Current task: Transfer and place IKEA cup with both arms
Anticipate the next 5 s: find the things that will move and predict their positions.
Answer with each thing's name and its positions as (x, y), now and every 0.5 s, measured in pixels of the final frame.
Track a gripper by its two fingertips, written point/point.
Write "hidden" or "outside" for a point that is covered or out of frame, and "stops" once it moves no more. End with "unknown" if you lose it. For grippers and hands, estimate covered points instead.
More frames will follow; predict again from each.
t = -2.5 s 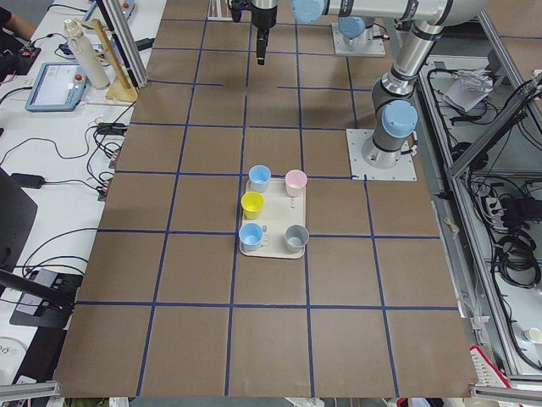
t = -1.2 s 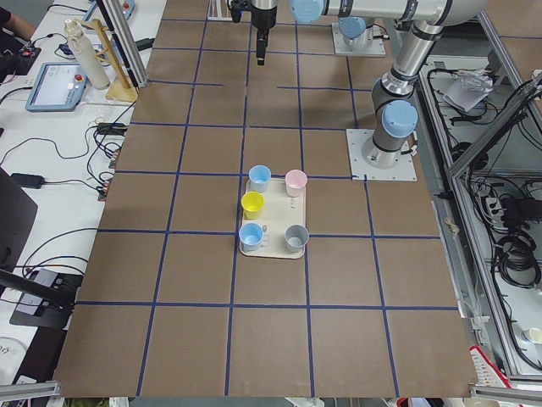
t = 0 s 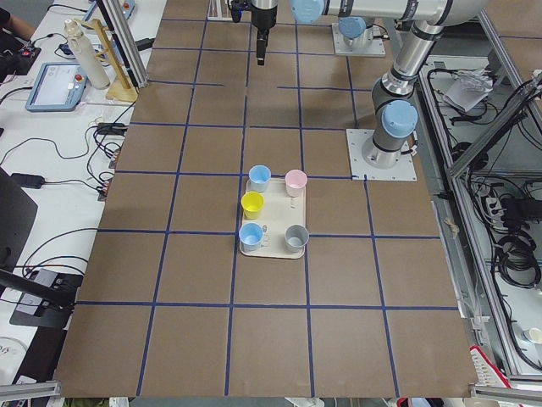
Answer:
robot's left gripper: (261, 65)/(263, 48) (261, 65)/(263, 48) (259, 63)/(262, 46) (259, 63)/(262, 46) (261, 62)/(263, 43) (266, 71)/(266, 46) (268, 86)/(267, 58) (272, 83)/(268, 57) (277, 62)/(273, 36) (279, 46)/(276, 20) (276, 40)/(274, 14)
robot's right gripper: outside outside outside outside outside outside (267, 6)/(269, 6) (266, 2)/(271, 10) (266, 1)/(274, 14) stops

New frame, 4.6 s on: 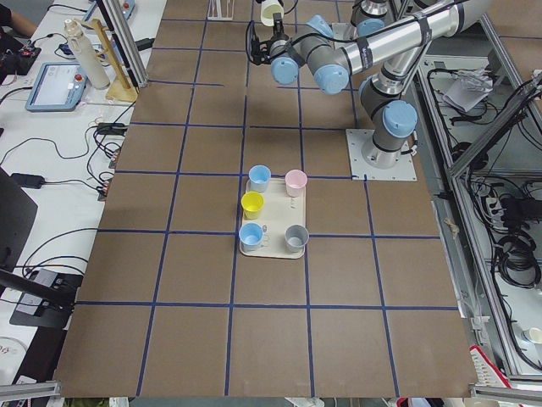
cream plastic cup: (272, 12) (272, 12) (272, 12) (273, 12) (274, 11) (274, 10) (274, 9) (273, 8) (274, 18) (280, 55) (285, 92)
robot's left gripper: (279, 44)/(276, 19) (276, 39)/(274, 14) (273, 36)/(271, 11) (275, 35)/(274, 11) (272, 26)/(271, 12) (271, 21)/(270, 15) (271, 19)/(271, 14) (271, 16)/(271, 15) (274, 21)/(274, 20) (276, 63)/(276, 61) (281, 108)/(281, 107)
robot's right gripper: (266, 2)/(275, 15) (266, 1)/(275, 15) (266, 2)/(276, 15) (266, 2)/(276, 15) (266, 4)/(276, 17) (266, 4)/(276, 16) outside/(274, 14) outside outside outside outside

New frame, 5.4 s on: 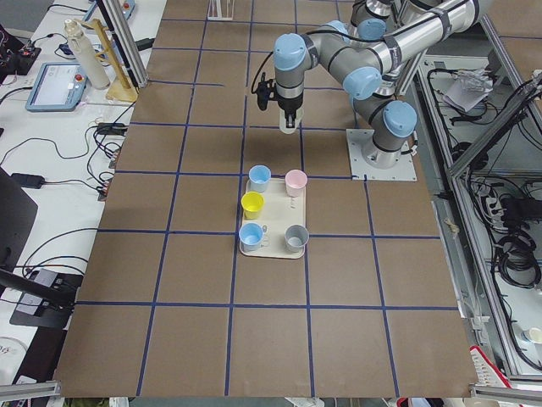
cream plastic cup: (290, 120) (303, 157) (300, 178) (297, 197) (297, 202) (298, 205) (298, 207) stops
robot's left gripper: (291, 129)/(291, 128) (303, 166)/(303, 165) (297, 190)/(297, 189) (293, 208)/(293, 207) (295, 213)/(295, 212) (295, 216)/(295, 215) (295, 216)/(295, 215) (294, 218)/(295, 217) (296, 221)/(297, 218) (295, 220)/(300, 200) (287, 200)/(294, 178)

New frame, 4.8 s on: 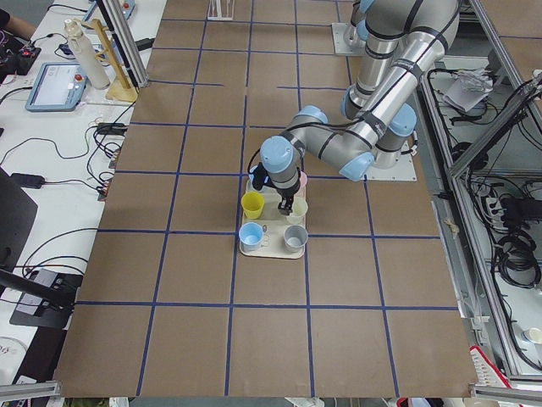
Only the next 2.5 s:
robot's left gripper: (290, 210)/(297, 188) (276, 165)/(283, 144) (273, 105)/(276, 88) (271, 69)/(270, 52) (272, 64)/(271, 47) (274, 65)/(273, 48)

